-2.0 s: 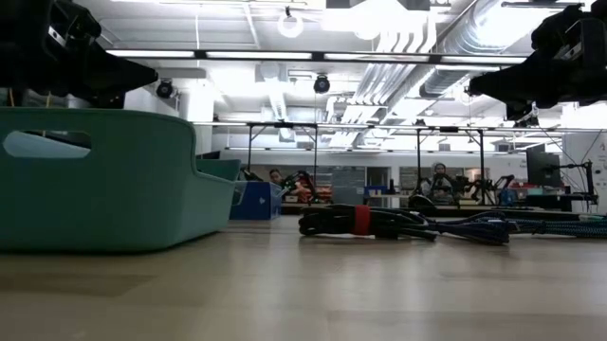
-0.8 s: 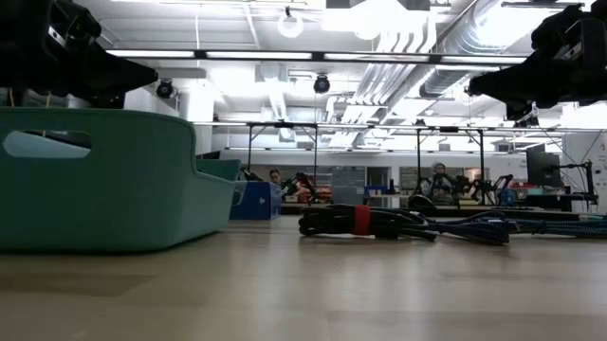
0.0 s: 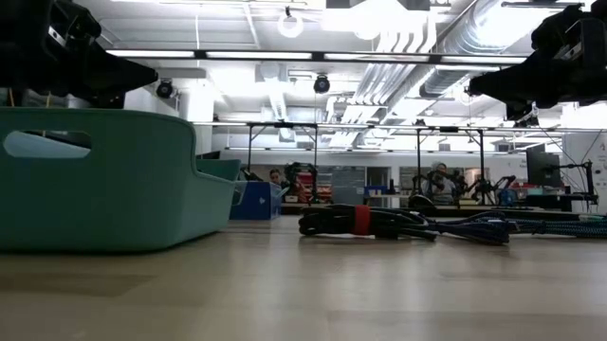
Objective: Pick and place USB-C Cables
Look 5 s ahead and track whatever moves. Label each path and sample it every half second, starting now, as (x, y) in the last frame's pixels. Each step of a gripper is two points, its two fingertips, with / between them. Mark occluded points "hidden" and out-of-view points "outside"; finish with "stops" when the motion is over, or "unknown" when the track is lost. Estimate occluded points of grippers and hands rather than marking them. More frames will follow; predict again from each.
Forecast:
robot's left gripper: (156, 75)/(156, 75) (156, 76)/(156, 75) (156, 76)/(156, 75) (156, 76)/(156, 75) (158, 59)/(157, 59) outside outside outside outside (216, 9)/outside (258, 8)/outside

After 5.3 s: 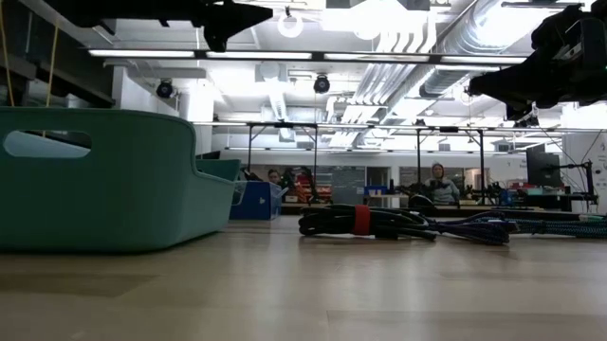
robot's left gripper: (271, 10)/outside outside stops
robot's right gripper: (470, 88)/(470, 88) (470, 87)/(470, 88) (470, 87)/(470, 87) (472, 83)/(467, 92) (478, 38)/(467, 61) outside (452, 1)/(446, 22) (484, 95)/(476, 113) (526, 177)/(511, 186) (553, 217)/(529, 218) (557, 223)/(527, 218)

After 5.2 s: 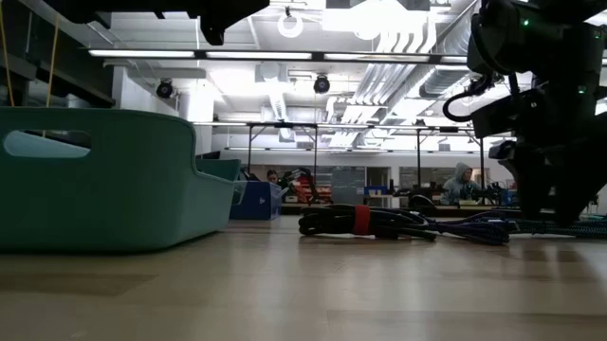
teal braided cable bundle: (554, 226) (554, 226) (554, 227) (555, 227) (555, 226) (548, 223) (542, 220) (521, 170) (482, 142) (459, 106) (415, 9)
robot's right gripper: (556, 223)/(526, 218) (544, 231)/(515, 225) (556, 248)/(526, 239) (556, 248)/(532, 241) (550, 246)/(541, 244) (550, 246)/(546, 245) (528, 224)/(524, 224) (497, 164)/(495, 165) (465, 135)/(463, 137) (439, 86)/(437, 88) (404, 0)/(403, 3)

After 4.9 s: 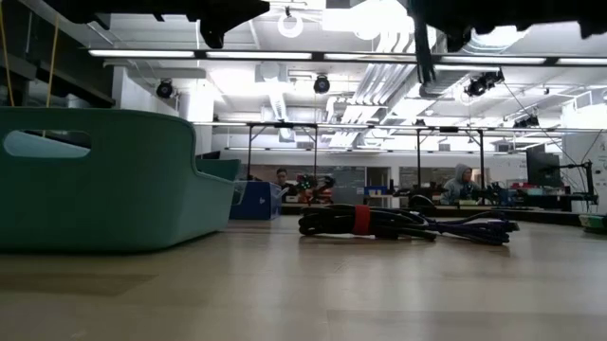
teal braided cable bundle: (417, 11) (408, 2) (381, 4) (342, 5) (334, 5) (330, 5) (330, 6) (331, 8) (331, 9) (330, 12) (329, 14)
robot's left gripper: (268, 3)/outside (268, 2)/outside (277, 6)/outside (318, 34)/(324, 14) (336, 31)/(341, 9) (340, 39)/(347, 18) (342, 37)/(348, 21) (345, 32)/(346, 31) (346, 33)/(346, 32) stops
robot's right gripper: (409, 9)/(408, 11) outside/(400, 0) (373, 2)/(373, 5) outside outside outside outside outside outside/(323, 1) outside/(321, 16) (323, 0)/(321, 24)

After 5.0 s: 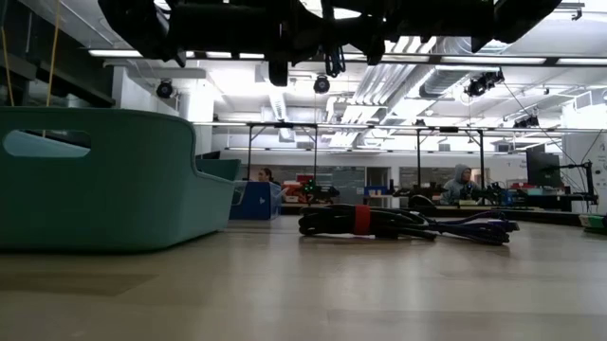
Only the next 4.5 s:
teal braided cable bundle: (329, 14) (325, 16) (265, 4) (219, 2) (217, 1) (185, 21) (160, 50) (161, 80) hidden hidden
green plastic basket: (106, 180) (106, 180) (106, 180) (106, 180) (106, 180) (106, 180) (106, 180) (107, 178) (108, 166) (110, 160)
robot's left gripper: (345, 36)/(345, 36) (341, 41)/(341, 41) (279, 19)/(279, 19) (234, 16)/(234, 16) (234, 13)/(234, 13) (217, 25)/(217, 25) (161, 96)/(161, 96) (166, 162)/(166, 162) (150, 200)/(150, 201) (147, 218)/(147, 218)
robot's right gripper: (323, 0)/(321, 24) (330, 1)/(329, 23) (390, 5)/(387, 26) outside/(405, 16) outside/(404, 16) outside/(402, 20) stops

